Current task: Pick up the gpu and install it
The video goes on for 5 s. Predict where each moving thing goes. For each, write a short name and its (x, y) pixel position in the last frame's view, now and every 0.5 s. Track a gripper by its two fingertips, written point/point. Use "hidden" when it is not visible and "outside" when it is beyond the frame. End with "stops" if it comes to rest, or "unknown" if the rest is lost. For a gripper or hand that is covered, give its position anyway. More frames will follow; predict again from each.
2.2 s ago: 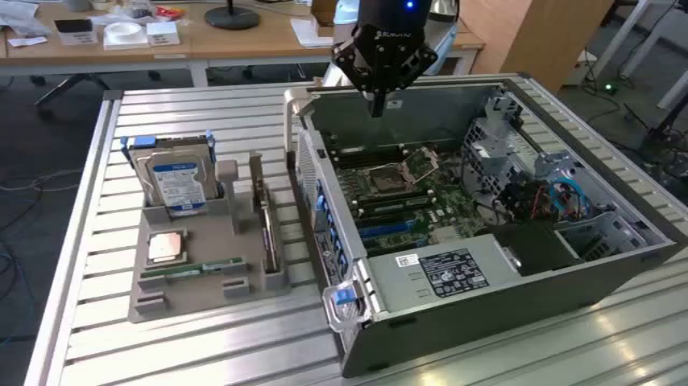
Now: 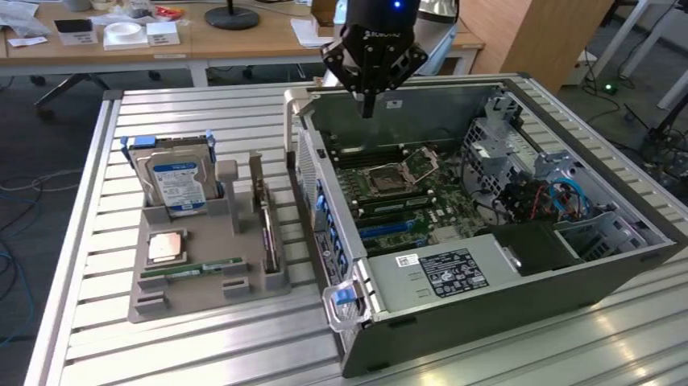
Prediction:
black two-finger gripper: (364, 117)/(370, 117) (360, 117)/(366, 117) (356, 117)/(361, 117) (352, 118)/(357, 118) (348, 118)/(353, 118) (344, 119)/(349, 119) (339, 119)/(345, 119) (335, 119)/(340, 119) (330, 120)/(335, 120) (326, 121)/(331, 121) (322, 121)/(327, 121)

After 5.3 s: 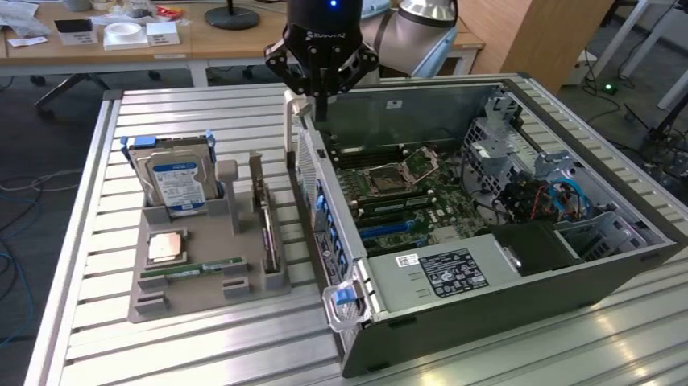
black two-finger gripper: (319, 121)/(325, 121) (314, 121)/(319, 121) (310, 122)/(315, 122) (306, 122)/(311, 122) (302, 122)/(307, 122) (298, 123)/(303, 123) (294, 123)/(299, 123) (290, 123)/(296, 123) (285, 123)/(291, 123) (281, 124)/(287, 124) (277, 124)/(284, 124)

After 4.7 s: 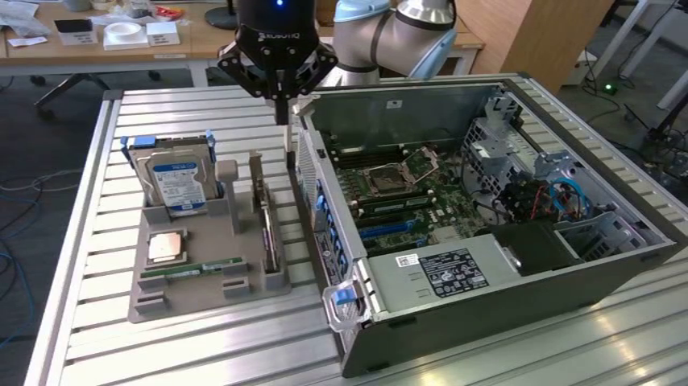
black two-finger gripper: (279, 124)/(285, 124) (276, 125)/(282, 125) (272, 125)/(277, 125) (265, 125)/(271, 125) (259, 126)/(265, 126) (254, 127)/(260, 127) (251, 128)/(257, 128) (251, 131)/(258, 131) (252, 136)/(259, 136) (254, 142)/(260, 142) (255, 146)/(261, 146)

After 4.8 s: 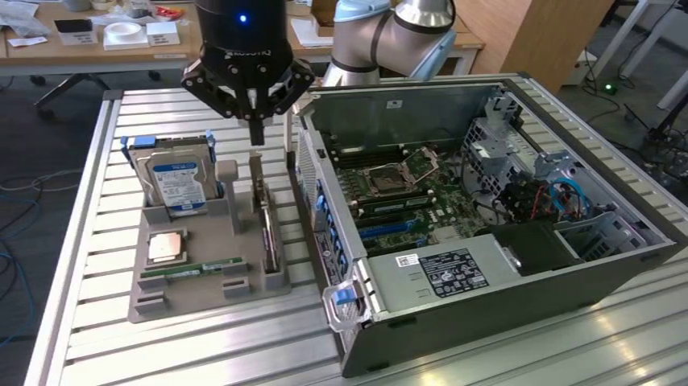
black two-finger gripper: (255, 145)/(261, 145) (255, 147)/(261, 147) (255, 148)/(261, 148) (255, 148)/(261, 148) (253, 148)/(263, 148) (250, 150)/(266, 149) (247, 151)/(269, 149) (243, 152)/(273, 150) (243, 157)/(274, 153) stops

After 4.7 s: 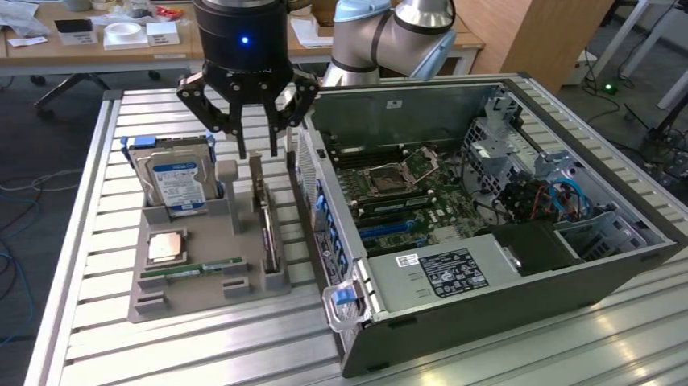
black two-finger gripper: (243, 159)/(274, 155) (244, 163)/(274, 160) (244, 168)/(274, 164) (245, 171)/(275, 168) (245, 175)/(275, 172) (245, 179)/(275, 176) (246, 184)/(275, 181) (246, 189)/(274, 186) stops

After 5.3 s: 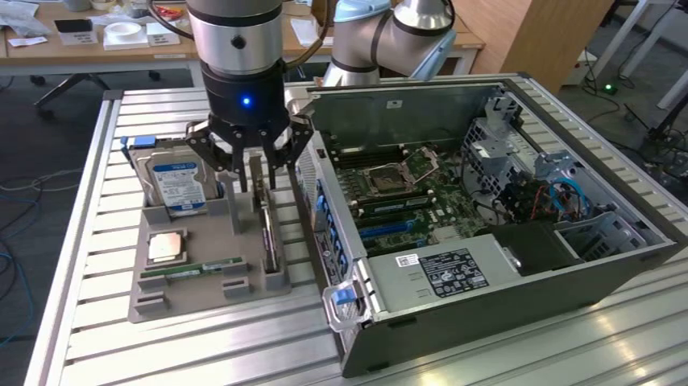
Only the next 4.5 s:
black two-finger gripper: (245, 192)/(273, 189) (245, 195)/(273, 192) (245, 197)/(273, 194) (245, 199)/(273, 195) (245, 199)/(273, 196) (245, 201)/(273, 198) (246, 203)/(273, 201) (246, 208)/(273, 205) stops

